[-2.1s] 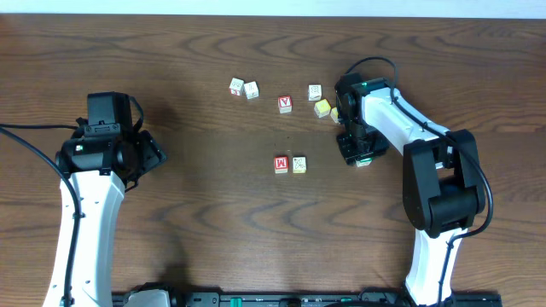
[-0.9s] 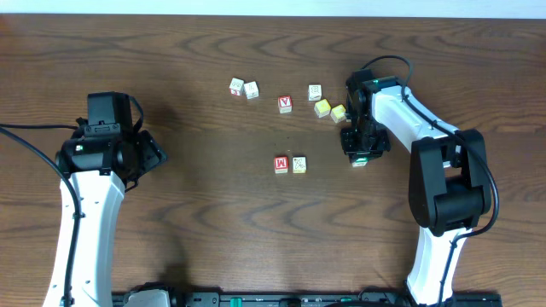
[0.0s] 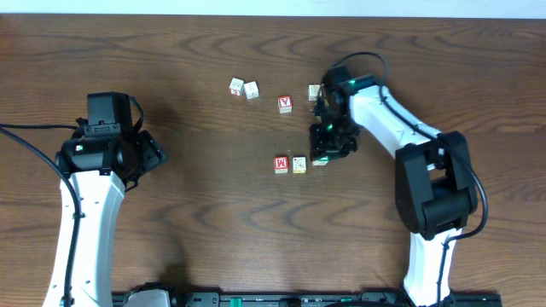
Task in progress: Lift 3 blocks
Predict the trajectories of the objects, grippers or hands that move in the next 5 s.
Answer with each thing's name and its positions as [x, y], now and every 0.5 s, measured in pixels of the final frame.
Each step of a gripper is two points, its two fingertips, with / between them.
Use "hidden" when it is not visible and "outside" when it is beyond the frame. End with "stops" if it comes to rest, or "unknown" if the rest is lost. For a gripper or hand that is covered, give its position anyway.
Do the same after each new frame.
robot's right gripper: [312, 159]/[322, 159] [311, 163]/[321, 163] [311, 164]/[324, 164] [313, 161]/[329, 162] [316, 155]/[332, 153] [308, 162]/[328, 156] [312, 166]/[328, 162] [313, 163]/[325, 161] [311, 164]/[324, 164] stops

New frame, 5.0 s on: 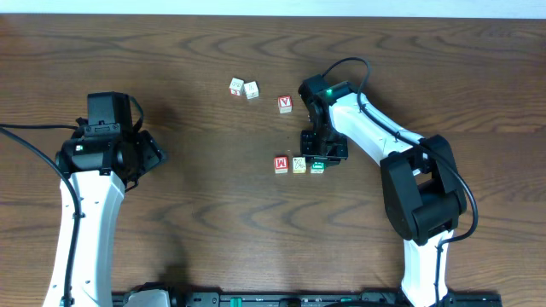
robot's right gripper: [310, 164]/[322, 165] [304, 164]/[329, 166] [313, 148]/[338, 150] [291, 150]/[311, 148] [269, 136]/[276, 134] [272, 141]/[272, 141] [276, 147]/[276, 147] [280, 152]/[280, 152] [281, 151]/[281, 151] [272, 145]/[272, 145] [265, 163]/[265, 163]

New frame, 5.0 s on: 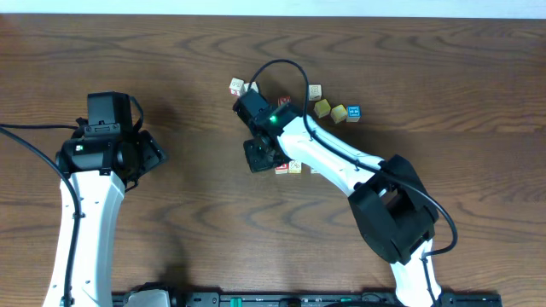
red M block: [282, 165] [282, 165] [282, 165] [283, 165] [285, 165] [288, 165] [288, 165] [292, 165] stops
white and yellow picture block: [295, 165] [295, 165] [295, 165] [296, 165] [297, 165] [299, 165] [300, 165] [304, 165] stops
robot's right gripper: [264, 162]/[264, 162] [268, 163]/[268, 163] [271, 164]/[271, 164] [273, 163]/[273, 163] [275, 161]/[275, 161] [278, 163]/[278, 163] [279, 162]/[279, 162] [282, 160]/[282, 160] [284, 161]/[284, 161] [285, 162]/[285, 162] [279, 145]/[297, 143]

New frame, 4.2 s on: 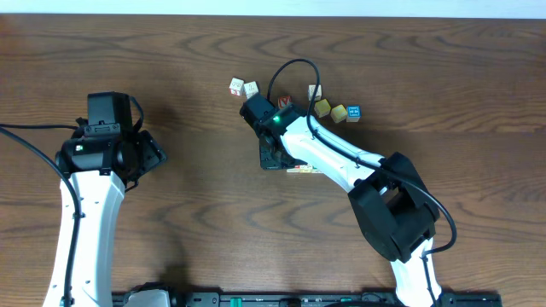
robot's left gripper: [115, 177]/[149, 154] [115, 177]/[149, 154] [115, 177]/[149, 154] [115, 177]/[149, 154] [115, 177]/[149, 154] [115, 177]/[149, 154] [118, 169]/[151, 146] [145, 170]/[176, 147] [188, 164]/[200, 158] [244, 177]/[245, 177] [237, 162]/[238, 162]
robot's right gripper: [284, 161]/[284, 161] [282, 159]/[285, 159] [294, 127]/[331, 128] [386, 119]/[432, 137] [390, 121]/[435, 139] [369, 143]/[410, 160] [353, 145]/[393, 159] [351, 143]/[387, 155] [361, 153]/[372, 157] [366, 153]/[367, 153] [380, 160]/[382, 161]

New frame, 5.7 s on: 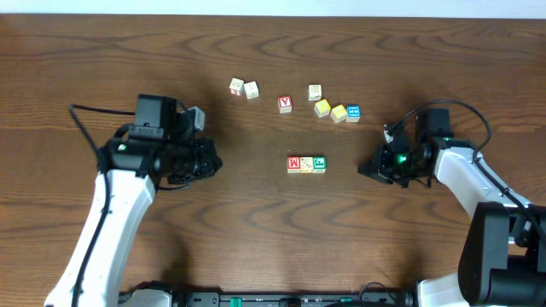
robot's left gripper: [220, 164]/[221, 164] [236, 167]/[237, 167] [249, 159]/[250, 159] [249, 158]/[250, 158] [255, 165]/[256, 164] [265, 167]/[266, 167] [246, 161]/[247, 161] [236, 178]/[237, 178] [233, 170]/[234, 170] [244, 163]/[245, 163] [261, 166]/[262, 166]
robot's right gripper: [359, 170]/[359, 170] [358, 163]/[359, 164] [364, 160]/[364, 160] [354, 156]/[354, 156] [355, 156]/[355, 156] [359, 156]/[359, 156] [361, 158]/[361, 158] [359, 157]/[363, 159] [361, 158]/[362, 159] [352, 158]/[353, 158] [349, 155]/[349, 155]

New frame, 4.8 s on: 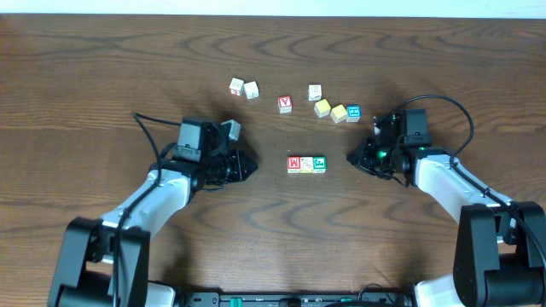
robot's left gripper: [256, 166]/[257, 166] [262, 155]/[263, 155] [257, 154]/[258, 153] [253, 155]/[254, 155] [266, 158]/[267, 157] [267, 158]/[268, 157] [272, 162]/[273, 162] [278, 164]/[279, 164] stops
robot's right gripper: [348, 157]/[348, 157] [350, 155]/[350, 155] [353, 155]/[353, 155] [353, 155]/[353, 155] [349, 155]/[349, 155] [349, 156]/[349, 156] [346, 157]/[346, 157] [340, 158]/[340, 158] [337, 159]/[337, 159] stops

